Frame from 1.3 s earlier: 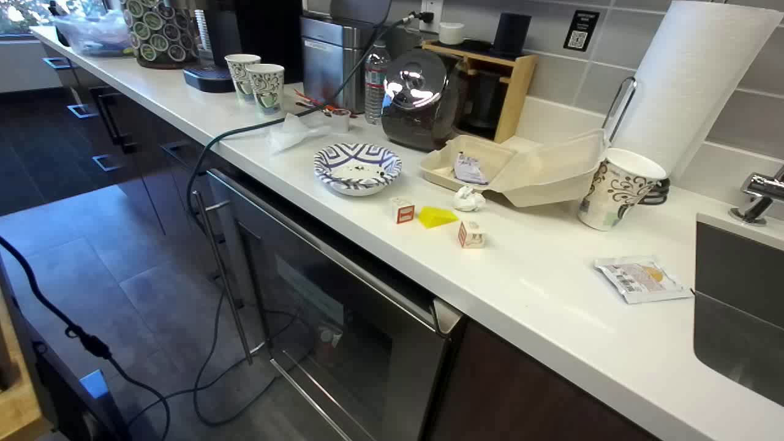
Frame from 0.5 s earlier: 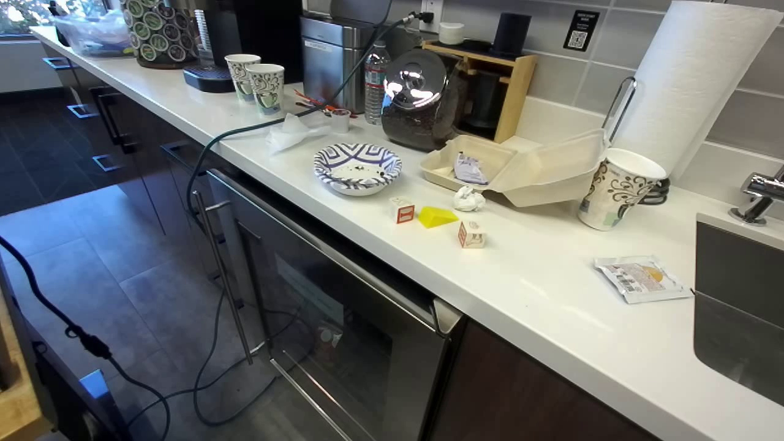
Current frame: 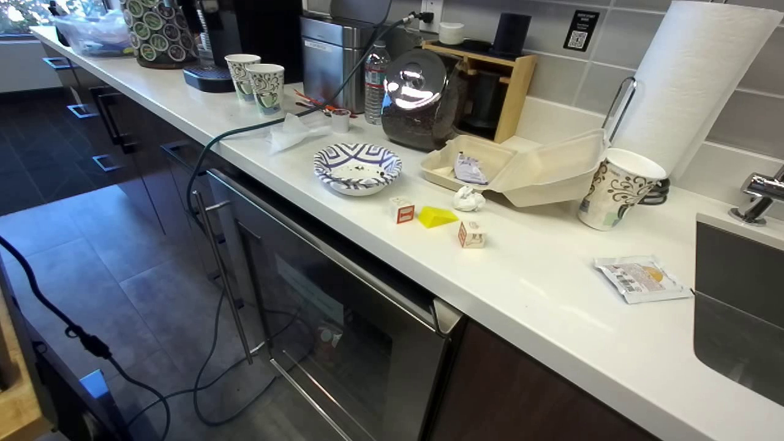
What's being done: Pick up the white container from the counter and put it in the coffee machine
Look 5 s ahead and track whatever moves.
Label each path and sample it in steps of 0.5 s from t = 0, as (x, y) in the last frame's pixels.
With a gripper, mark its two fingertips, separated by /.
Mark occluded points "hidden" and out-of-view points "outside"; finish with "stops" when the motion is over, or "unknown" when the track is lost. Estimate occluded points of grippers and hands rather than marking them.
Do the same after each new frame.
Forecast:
black robot gripper: (198, 32)/(220, 29) (209, 48)/(230, 47) (219, 64)/(239, 65) (232, 78)/(250, 80) (250, 80)/(268, 84) (275, 89)/(292, 94) (305, 104)/(321, 108) (329, 115)/(343, 119) (331, 115)/(345, 118) (334, 114)/(346, 118) outside

